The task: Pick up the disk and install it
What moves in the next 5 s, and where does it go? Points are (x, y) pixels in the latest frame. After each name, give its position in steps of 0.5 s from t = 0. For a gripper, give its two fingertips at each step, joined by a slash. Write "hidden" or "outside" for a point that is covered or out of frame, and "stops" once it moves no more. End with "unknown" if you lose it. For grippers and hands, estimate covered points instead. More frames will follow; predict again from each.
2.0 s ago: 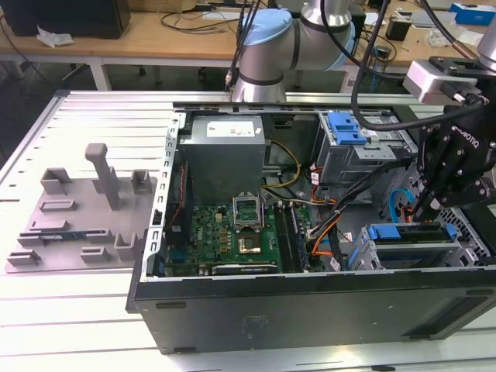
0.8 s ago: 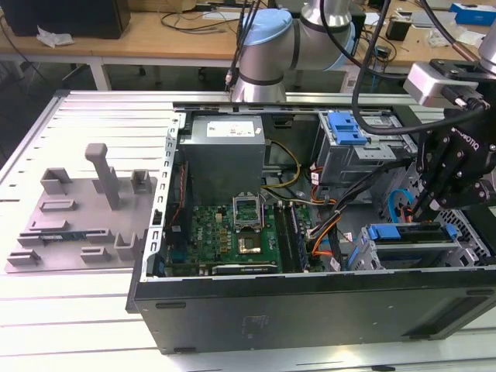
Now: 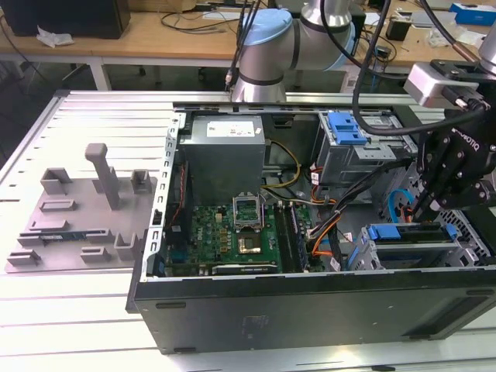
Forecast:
gripper: (424, 205)/(426, 209) (423, 207)/(425, 210) (423, 208)/(425, 211) (423, 209)/(425, 212) (422, 210)/(425, 213) (421, 212)/(424, 215) (421, 212)/(423, 216) (420, 213)/(422, 217) (419, 215)/(421, 218) (419, 212)/(423, 219) (427, 198)/(432, 206)

